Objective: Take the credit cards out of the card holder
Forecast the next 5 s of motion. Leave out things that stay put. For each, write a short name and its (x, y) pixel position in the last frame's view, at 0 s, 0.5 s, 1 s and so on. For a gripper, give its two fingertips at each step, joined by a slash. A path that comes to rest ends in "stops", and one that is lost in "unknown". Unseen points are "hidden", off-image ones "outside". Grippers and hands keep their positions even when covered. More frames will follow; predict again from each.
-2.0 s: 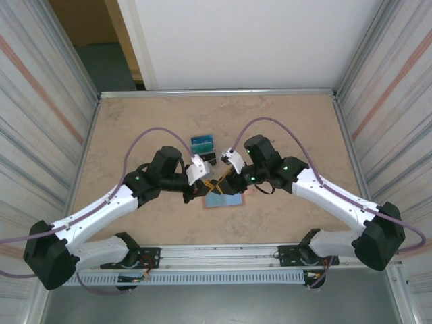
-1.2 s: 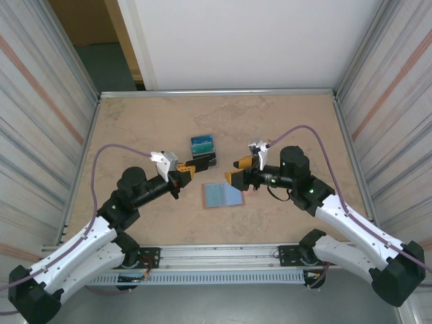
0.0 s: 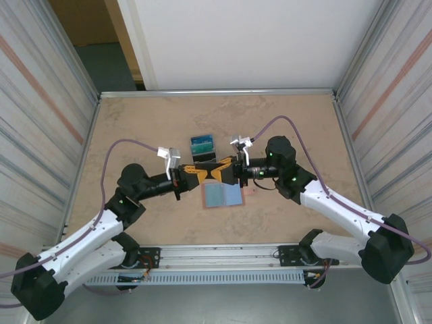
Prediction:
black credit card: (209, 171) (207, 170) (212, 176) (215, 184) (215, 184) (207, 168) (204, 160) stops
robot's left gripper: (205, 171)/(205, 171) (204, 169)/(204, 170) (198, 153)/(203, 163) (208, 162)/(211, 173) (215, 178)/(215, 181) (210, 172)/(210, 172) (201, 151)/(201, 151) (204, 152)/(204, 152) (207, 149)/(207, 149) (207, 152)/(207, 152) (207, 153)/(207, 153)
robot's right gripper: (212, 172)/(212, 169) (213, 172)/(213, 172) (217, 178)/(217, 177) (220, 184)/(220, 184) (220, 185)/(220, 185) (219, 188)/(224, 174) (223, 180)/(233, 163) (230, 172)/(245, 157) (233, 169)/(248, 155) stops

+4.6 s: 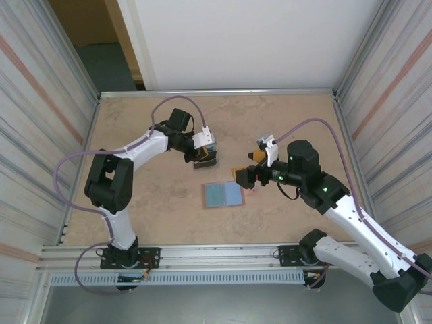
robot's left gripper: (207, 152)/(207, 153) (207, 152)/(208, 154) (206, 147)/(207, 153) (195, 148)/(205, 170) (179, 156)/(198, 171) (155, 167)/(178, 169) (147, 172)/(170, 169) (147, 174)/(170, 171) stops
robot's right gripper: (233, 168)/(249, 154) (234, 167)/(251, 154) (240, 161)/(260, 152) (232, 165)/(252, 159) (218, 177)/(233, 172) (210, 189)/(219, 186) (205, 196)/(214, 192) (204, 199)/(216, 194) (206, 198)/(215, 194) (209, 196)/(214, 195) (212, 195)/(219, 193)

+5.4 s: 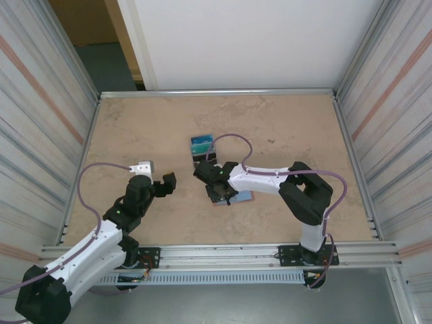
teal credit card: (223, 193) (223, 192) (223, 192) (223, 192) (223, 192) (223, 192) (223, 192) (223, 192) (223, 192) (218, 196) (212, 199)
pink card holder with blue sleeves: (232, 191) (233, 191) (234, 190) (233, 190) (233, 191) (233, 191) (233, 191) (233, 191) (232, 191) (227, 195) (222, 198)
robot's left gripper: (147, 174)/(170, 172) (147, 174)/(170, 172) (146, 174)/(169, 172) (146, 173)/(169, 171) (146, 173)/(170, 171) (148, 172)/(172, 171) (156, 173)/(179, 174) (161, 172)/(185, 174) (163, 172)/(186, 175) (167, 171)/(191, 177) (176, 179)/(199, 188)
robot's right gripper: (216, 195)/(224, 192) (219, 191)/(227, 188) (225, 185)/(233, 183) (241, 186)/(248, 185) (251, 187)/(257, 187) (251, 185)/(257, 185) (235, 180)/(238, 180) (228, 187)/(231, 187) (227, 187)/(231, 188) (221, 192)/(225, 192) (216, 196)/(219, 196)

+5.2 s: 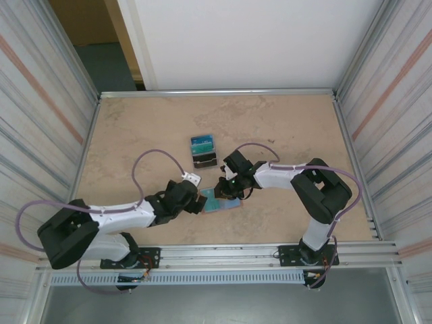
teal credit card: (211, 199) (210, 198) (209, 198) (209, 198) (212, 198) (214, 197) (215, 197) (216, 196) (216, 194) (215, 195) (221, 190)
robot's left gripper: (181, 184)/(202, 195) (183, 184)/(204, 196) (182, 184)/(203, 195) (182, 183)/(202, 195) (181, 183)/(202, 195) (181, 183)/(202, 195) (189, 177)/(209, 190) (190, 179)/(209, 193) (190, 179)/(210, 192) (191, 179)/(210, 192) (188, 173)/(209, 186)
robot's right gripper: (215, 196)/(218, 196) (216, 196)/(218, 197) (214, 195)/(216, 196) (214, 195)/(214, 196) (218, 194)/(218, 194) (222, 194)/(222, 194) (223, 194)/(223, 194) (223, 193)/(223, 193) (219, 190)/(222, 191) (219, 192)/(219, 192) (226, 189)/(226, 189)

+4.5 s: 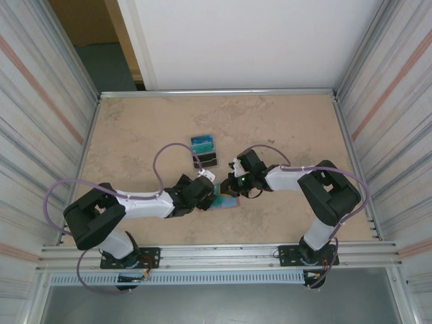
teal credit card: (215, 195) (221, 190) (224, 188) (223, 191) (221, 194) (216, 188) (210, 180) (208, 173) (207, 169) (209, 175) (213, 178)
robot's left gripper: (191, 179)/(210, 192) (188, 173)/(209, 185) (187, 163)/(208, 178) (192, 163)/(207, 183) (210, 178)/(214, 193) (217, 191)/(217, 192) (207, 180)/(207, 181) (203, 172)/(203, 172) (206, 169)/(206, 169) (198, 161)/(205, 173) (207, 165)/(212, 179)
robot's right gripper: (219, 192)/(219, 192) (226, 188)/(226, 189) (223, 181)/(223, 181) (222, 186)/(222, 186) (222, 192)/(222, 191) (221, 190)/(222, 186) (223, 182)/(232, 170) (216, 169)/(221, 162) (213, 169)/(213, 168) (213, 177)/(213, 177) (218, 184)/(218, 184)

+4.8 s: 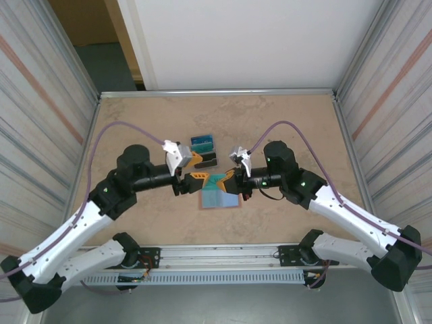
teal credit card: (214, 182) (211, 171) (208, 161) (205, 150) stops
robot's left gripper: (201, 159)/(208, 174) (211, 176)/(213, 183) (208, 173)/(209, 173) (202, 148)/(202, 149) (202, 141)/(202, 141) (204, 142)/(204, 143) (203, 142)/(203, 143) (202, 141)/(203, 144) (192, 131)/(198, 142) (149, 136)/(172, 146) (117, 153)/(141, 146)
robot's right gripper: (217, 182)/(217, 182) (219, 185)/(219, 185) (220, 184)/(229, 168) (225, 175)/(239, 161) (231, 164)/(250, 156) (245, 157)/(265, 151) (245, 157)/(265, 154) (236, 159)/(256, 159) (215, 172)/(238, 167) (204, 190)/(227, 181) (203, 201)/(215, 195)

